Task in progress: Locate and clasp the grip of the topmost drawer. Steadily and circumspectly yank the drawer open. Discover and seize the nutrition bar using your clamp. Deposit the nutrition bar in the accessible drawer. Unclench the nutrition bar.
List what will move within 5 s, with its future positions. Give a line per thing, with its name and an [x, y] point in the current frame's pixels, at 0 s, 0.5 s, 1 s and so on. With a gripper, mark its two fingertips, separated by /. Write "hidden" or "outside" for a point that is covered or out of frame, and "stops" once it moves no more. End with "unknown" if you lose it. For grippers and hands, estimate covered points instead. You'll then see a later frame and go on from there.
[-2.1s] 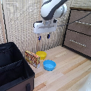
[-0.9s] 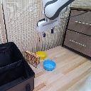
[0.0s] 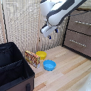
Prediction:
brown fabric drawer with silver handle: [80, 22] [80, 22] [80, 22] [80, 22] [80, 22] [80, 22] [80, 22] [80, 22] [80, 22] [79, 23] [79, 24]
gripper: [56, 33]/[51, 38] [56, 28]/[51, 34] [57, 25]/[52, 32] [60, 22]/[56, 30] [68, 19]/[63, 28] [75, 18]/[71, 27] [80, 17]/[76, 26] [85, 17]/[81, 25] [86, 19]/[82, 27] [85, 21]/[83, 25] [82, 23]/[81, 24]

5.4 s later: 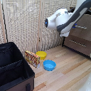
brown fabric drawer with silver handle: [78, 25] [76, 26] [75, 27] stops
gripper: [75, 25]/[75, 27] [68, 29]/[68, 31] [67, 28]/[66, 35] [61, 27]/[60, 36] [59, 25]/[57, 34] [61, 23]/[58, 32] [60, 23]/[56, 32] [55, 26]/[50, 34] [51, 29]/[45, 36] [46, 31]/[39, 37] [43, 33]/[35, 37]

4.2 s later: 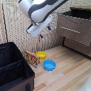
colorful nutrition bar box: [32, 59] [32, 59] [32, 59] [32, 59] [32, 59] [32, 59] [32, 59] [32, 60] [31, 60] [32, 55] [35, 45]
gripper: [49, 30]/[43, 37] [45, 31]/[37, 37] [42, 34]/[34, 38] [39, 38]/[32, 42] [35, 45]/[29, 49] [32, 51]/[26, 56] [34, 57]/[28, 61] [33, 57]/[28, 61] [31, 58]/[30, 59] [32, 53]/[30, 54] [34, 42]/[32, 43]

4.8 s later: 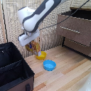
colorful nutrition bar box: [33, 47] [38, 38] [43, 28] [48, 18] hidden hidden hidden hidden hidden hidden [79, 0]
gripper: [33, 45]/[31, 46] [36, 34]/[35, 36] [43, 25]/[41, 27] [48, 17]/[46, 18] [54, 6]/[52, 7] outside outside outside outside outside outside

